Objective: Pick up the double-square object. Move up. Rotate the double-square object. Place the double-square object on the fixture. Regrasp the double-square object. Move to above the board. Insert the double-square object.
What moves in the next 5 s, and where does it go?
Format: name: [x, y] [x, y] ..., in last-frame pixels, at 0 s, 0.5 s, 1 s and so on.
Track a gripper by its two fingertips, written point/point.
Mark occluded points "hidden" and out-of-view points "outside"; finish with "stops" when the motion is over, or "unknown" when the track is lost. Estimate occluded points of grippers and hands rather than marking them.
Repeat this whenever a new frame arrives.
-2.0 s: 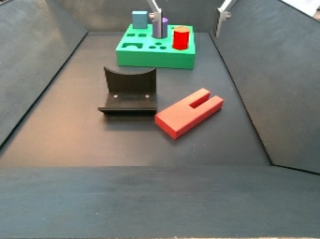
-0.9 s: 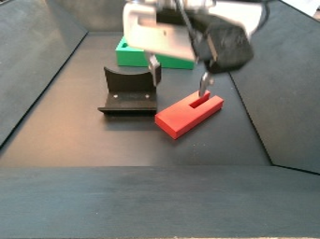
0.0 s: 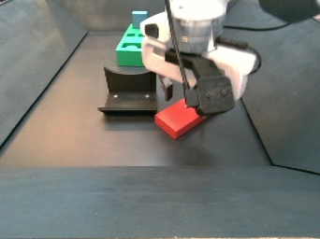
red double-square block: [189, 113] [189, 113] [190, 113] [191, 110] [195, 99] [199, 88] [203, 79] [206, 74] stops
gripper: [170, 100]/[202, 114] [173, 105]/[204, 120] [182, 110]/[196, 116] [183, 110]/[197, 116] [180, 105]/[193, 112] [182, 91]/[197, 98] [195, 74]/[211, 82] [197, 72]/[211, 81] [200, 71]/[208, 82] [203, 71]/[205, 82] [206, 72]/[202, 82]

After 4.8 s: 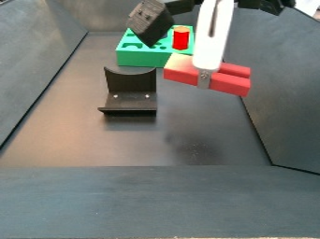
red double-square block: [206, 74] [207, 76] [208, 76] [208, 76] [208, 75] [205, 91] [203, 106] [201, 111] stops
gripper: [205, 71]/[203, 82] [208, 72]/[200, 81] [211, 73]/[197, 80] [212, 75]/[195, 78] [213, 76]/[195, 77] [211, 93]/[194, 94] [208, 106]/[191, 107] [215, 109]/[180, 110] [219, 93]/[181, 94] [224, 73]/[183, 75] [220, 74]/[187, 84]

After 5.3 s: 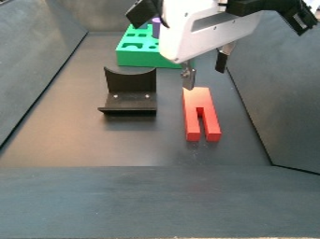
gripper: [217, 72]/[190, 86] [211, 70]/[196, 89] [204, 68]/[204, 91] [197, 68]/[212, 91] [191, 69]/[218, 90] [187, 72]/[223, 87] [184, 75]/[225, 83] [183, 78]/[225, 80] [184, 88]/[224, 88] [182, 102]/[220, 103] [181, 112]/[217, 112]

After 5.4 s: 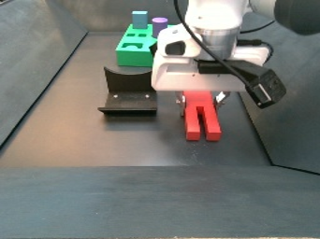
red double-square block: [201, 112] [204, 96] [208, 77] [212, 57] [215, 34] [191, 33] [169, 31] [148, 29] [135, 24] [127, 22] [130, 34]
gripper: [190, 112]/[206, 112] [192, 97]/[209, 97] [193, 79]/[212, 80] [197, 60]/[217, 60] [197, 37]/[219, 38] [177, 35]/[198, 37] [156, 35]/[176, 37] [139, 31]/[159, 34] [126, 23]/[145, 25] [118, 21]/[137, 22] [120, 30]/[139, 31]

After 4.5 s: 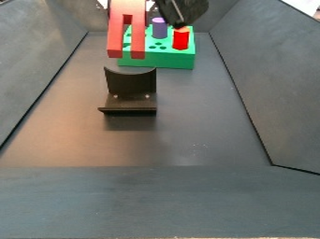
red double-square block: [127, 22] [130, 34] [130, 59] [129, 75] stops
gripper: [118, 21]/[137, 22] [120, 30]/[139, 31] [121, 63]/[138, 62] [121, 76]/[137, 76] [111, 76]/[146, 75] [106, 55]/[144, 55] [101, 27]/[142, 26] outside outside stops

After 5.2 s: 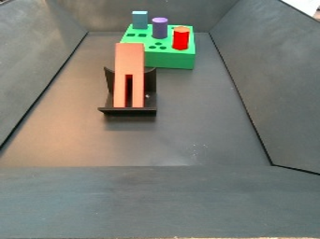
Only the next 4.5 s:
red double-square block: [129, 76] [129, 76] [129, 76] [129, 76] [129, 76] [132, 66] [136, 48] [140, 19] [142, 2] hidden
gripper: outside outside outside [106, 12]/[147, 8] [109, 43]/[147, 41] [122, 59]/[138, 58] [126, 34]/[143, 33] outside/[148, 0] outside outside

